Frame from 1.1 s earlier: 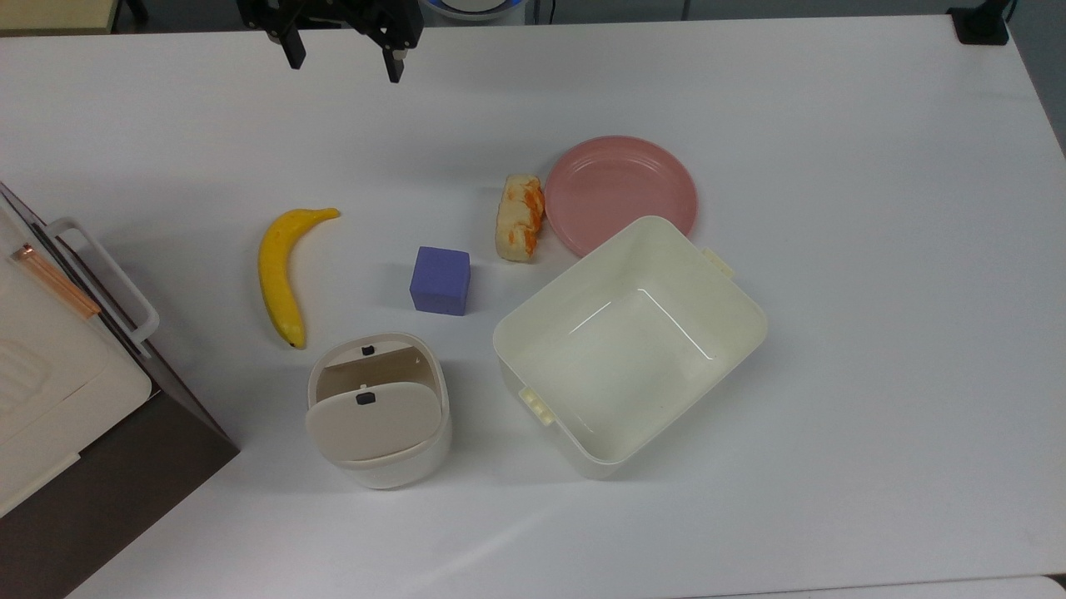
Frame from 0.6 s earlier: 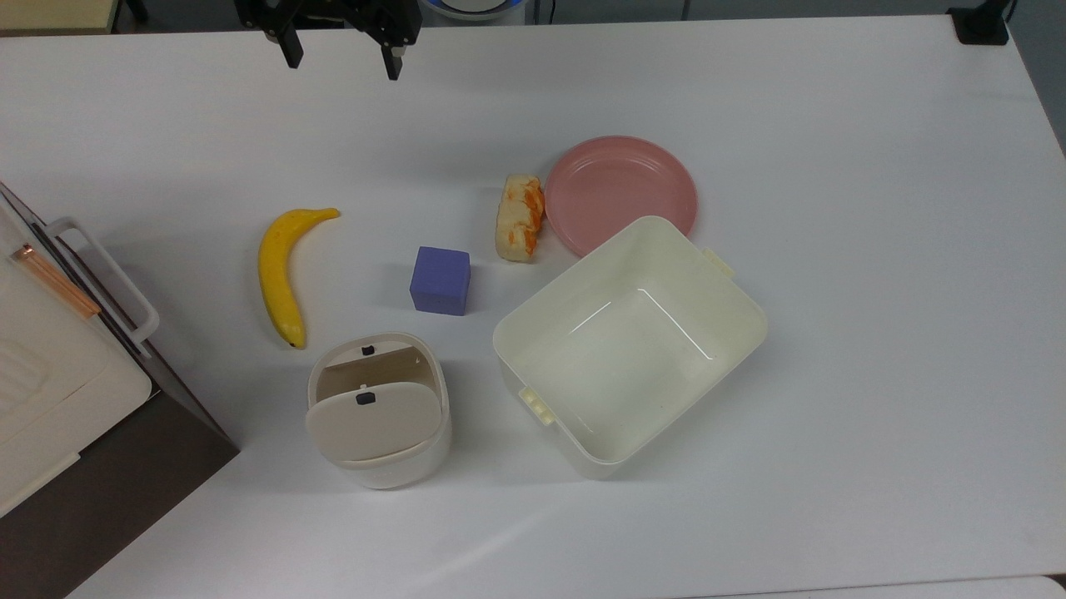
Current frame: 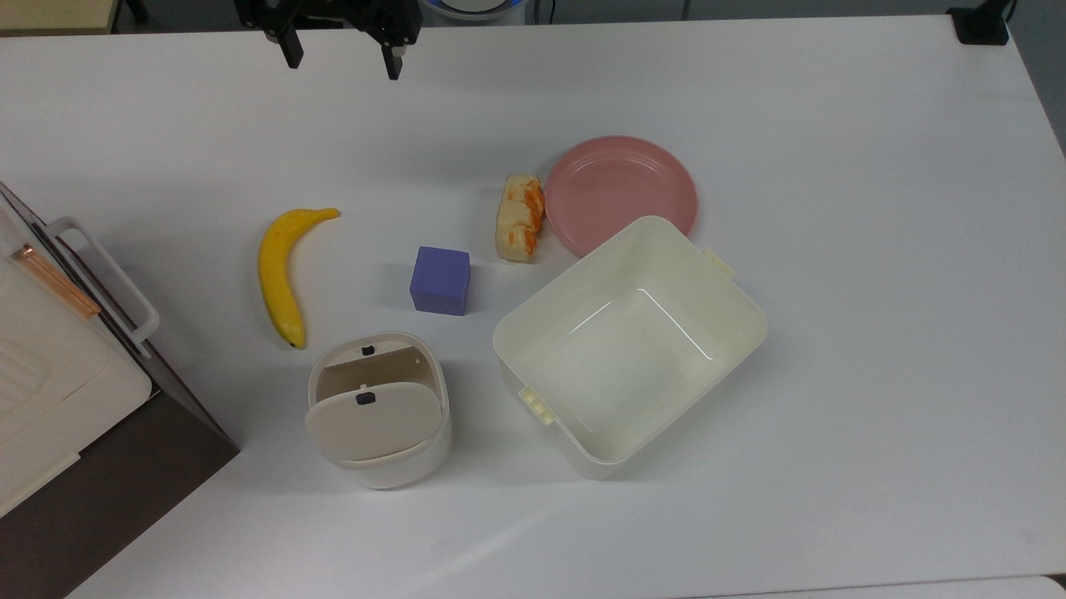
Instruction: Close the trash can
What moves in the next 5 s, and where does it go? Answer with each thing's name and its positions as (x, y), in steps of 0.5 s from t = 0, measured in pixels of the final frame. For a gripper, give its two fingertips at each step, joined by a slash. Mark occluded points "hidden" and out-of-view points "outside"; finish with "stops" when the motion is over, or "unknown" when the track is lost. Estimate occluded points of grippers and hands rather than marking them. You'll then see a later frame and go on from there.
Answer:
gripper: (302, 65)/(393, 75) (302, 65)/(393, 75) (303, 66)/(392, 75) (302, 65)/(393, 75) (307, 68)/(390, 77) (367, 138)/(372, 138) (345, 236)/(345, 236) (313, 341)/(313, 342) (347, 379)/(348, 379) (377, 410)/(377, 411) (370, 416)/(371, 417)

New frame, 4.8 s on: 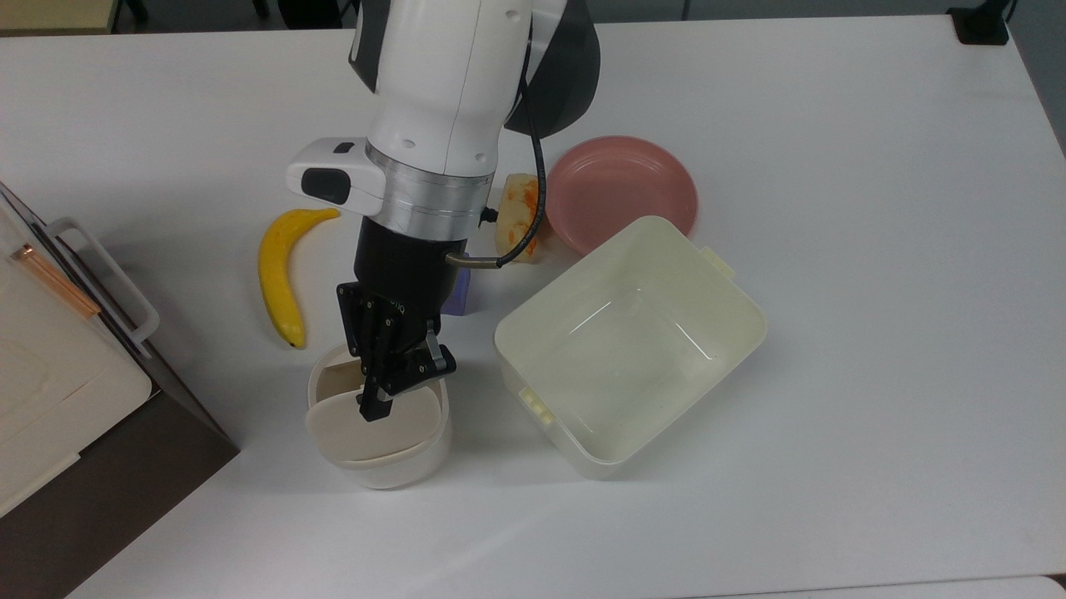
white trash can lid: (375, 423) (373, 413) (373, 401) stops
gripper: (373, 415)/(373, 416) (368, 406)/(368, 406) (365, 364)/(366, 364) (368, 352)/(368, 352) (353, 350)/(354, 350) (351, 349)/(352, 349) (350, 351)/(351, 351) (309, 344)/(310, 344) (308, 267)/(309, 268) (340, 128)/(394, 132) (298, 62)/(393, 68)

